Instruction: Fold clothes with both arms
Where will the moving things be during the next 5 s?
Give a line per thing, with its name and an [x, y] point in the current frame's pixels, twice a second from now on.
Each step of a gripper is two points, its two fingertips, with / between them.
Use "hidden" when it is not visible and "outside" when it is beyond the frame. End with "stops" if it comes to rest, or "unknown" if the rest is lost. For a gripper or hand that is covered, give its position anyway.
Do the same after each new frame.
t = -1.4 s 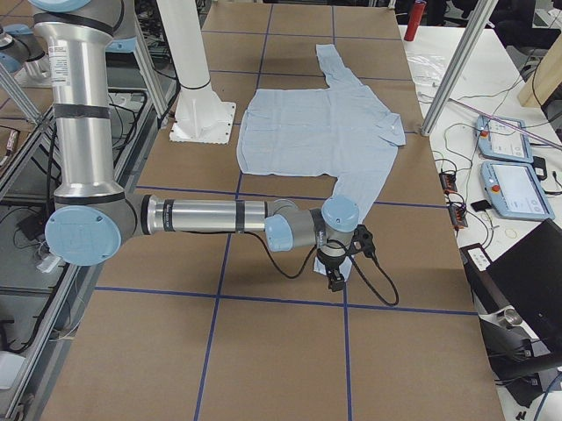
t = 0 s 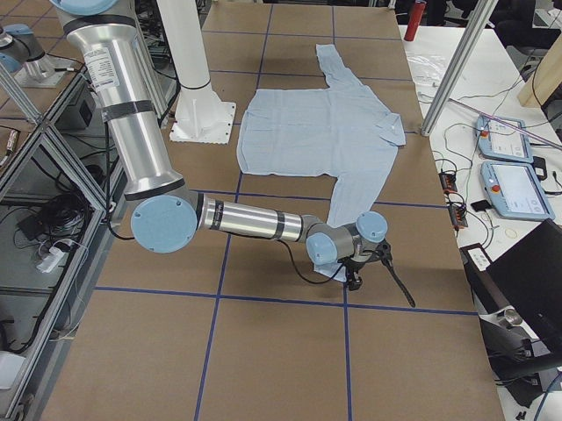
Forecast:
robot's right gripper: [340, 263]/[347, 285] [340, 266]/[345, 283] [342, 268]/[345, 276] [351, 246]/[351, 246] [348, 244]/[348, 246] [348, 252]/[351, 271] [347, 259]/[350, 282] [345, 268]/[347, 284] [345, 273]/[345, 280] [348, 271]/[349, 271] [351, 257]/[351, 257]

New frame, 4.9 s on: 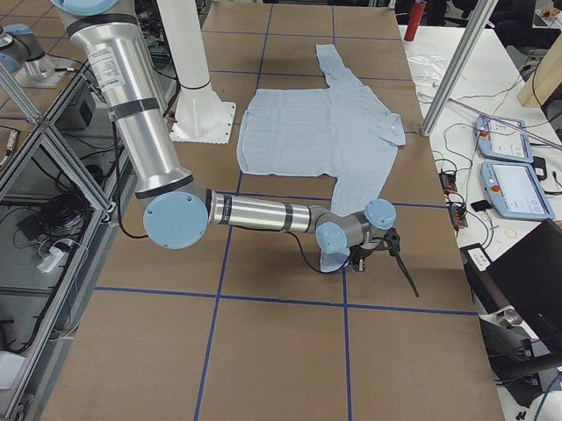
robot's left gripper: outside/[331, 3] outside/[331, 3] outside/[331, 3] outside/[331, 4] [334, 2]/[330, 9] [331, 15]/[328, 22] [335, 30]/[333, 36] [335, 37]/[333, 44] [335, 41]/[332, 47] stops
robot's right gripper: [351, 262]/[351, 262] [347, 215]/[347, 216] [343, 152]/[343, 152] [353, 109]/[353, 109] [349, 101]/[349, 101] [349, 96]/[344, 106] [348, 112]/[341, 129] [344, 133]/[337, 151] [342, 139]/[335, 157] stops

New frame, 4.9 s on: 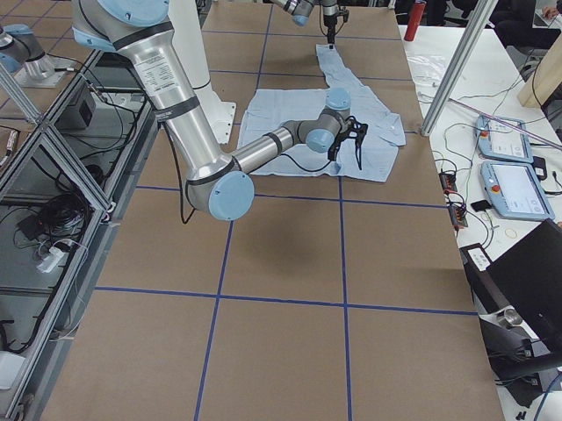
robot's left gripper: [333, 44]/[331, 49] [333, 47]/[332, 48] [336, 47]/[336, 47] [338, 70]/[338, 70] [337, 103]/[337, 103] [338, 118]/[338, 118] [336, 117]/[342, 119] [326, 100]/[334, 101] [326, 90]/[332, 91] [329, 88]/[334, 89] [330, 87]/[335, 88]
robot's right gripper: [341, 141]/[334, 159] [341, 143]/[334, 161] [341, 144]/[334, 162] [343, 157]/[337, 176] [344, 177]/[340, 197] [343, 181]/[340, 201] [341, 181]/[336, 201] [311, 168]/[304, 186] [269, 153]/[259, 169] [253, 162]/[243, 175] [252, 166]/[243, 177]

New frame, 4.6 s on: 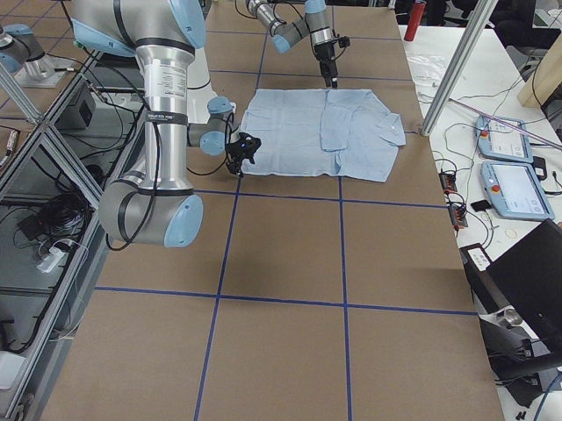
robot's left gripper: [330, 88]/[335, 89] [330, 87]/[335, 88] [329, 86]/[334, 87] [319, 86]/[324, 88] [283, 80]/[286, 85] [264, 82]/[267, 89] [255, 86]/[258, 94] [255, 89]/[258, 95] [257, 89]/[259, 94] [259, 92]/[259, 92] [259, 88]/[259, 88]
robot's right gripper: [253, 164]/[242, 176] [251, 168]/[244, 176] [248, 171]/[248, 171] [247, 171]/[247, 171] [247, 167]/[247, 167] [247, 164]/[246, 164] [246, 164]/[246, 164] [247, 164]/[247, 164] [248, 163]/[248, 164] stops

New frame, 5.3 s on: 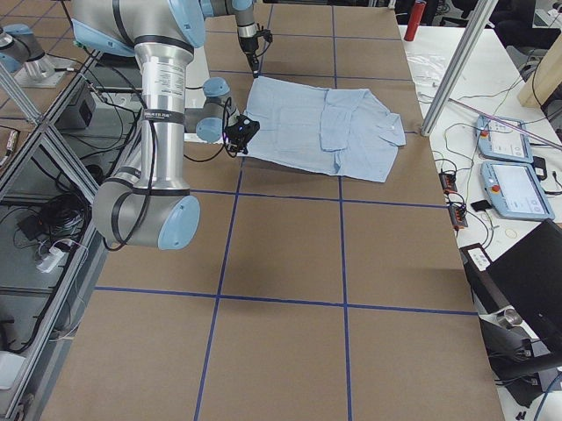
light blue shirt: [321, 129] [315, 125] [316, 126] [317, 127] [326, 129] [335, 131] [338, 134] [340, 134] stops
robot's left gripper: [257, 78]/[257, 78] [254, 64]/[254, 64] [251, 57]/[251, 57] [272, 57]/[272, 57] [297, 51]/[297, 51] [321, 61]/[322, 61] [346, 76]/[346, 76] [358, 80]/[358, 80] [361, 85]/[361, 85] stops
robot's right gripper: [246, 153]/[246, 153] [238, 144]/[238, 144] [234, 136]/[234, 137] [261, 137]/[261, 137] [297, 133]/[297, 133] [327, 142]/[327, 142] [351, 154]/[351, 154] [365, 164]/[365, 164] [370, 169]/[370, 169] [370, 172]/[370, 172] [369, 170]/[366, 173]

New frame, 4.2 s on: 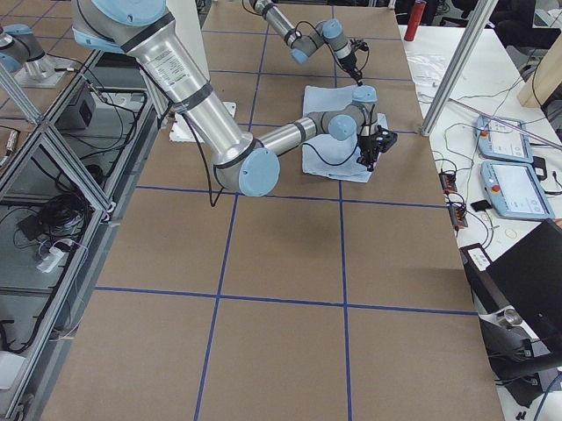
light blue shirt: [342, 134] [343, 134] [343, 134] [343, 134] [343, 134] [343, 134] [342, 134] [327, 135] [304, 139] [285, 143] [269, 146]
robot's left gripper: [361, 86]/[361, 86] [361, 86]/[361, 86] [362, 81]/[365, 84] [362, 78]/[367, 81] [362, 77]/[367, 81] [362, 77]/[367, 81] [362, 77]/[367, 81] [362, 78]/[367, 81] [358, 75]/[362, 77] [338, 76]/[343, 77] [312, 81]/[317, 82]
robot's right gripper: [370, 171]/[370, 171] [369, 172]/[369, 173] [367, 167]/[360, 174] [337, 159]/[324, 173] [325, 164]/[314, 175] [319, 167]/[312, 174] [305, 170]/[305, 170] [276, 156]/[276, 156] [222, 147]/[222, 147] [194, 143]/[187, 148] [231, 137]/[216, 148]

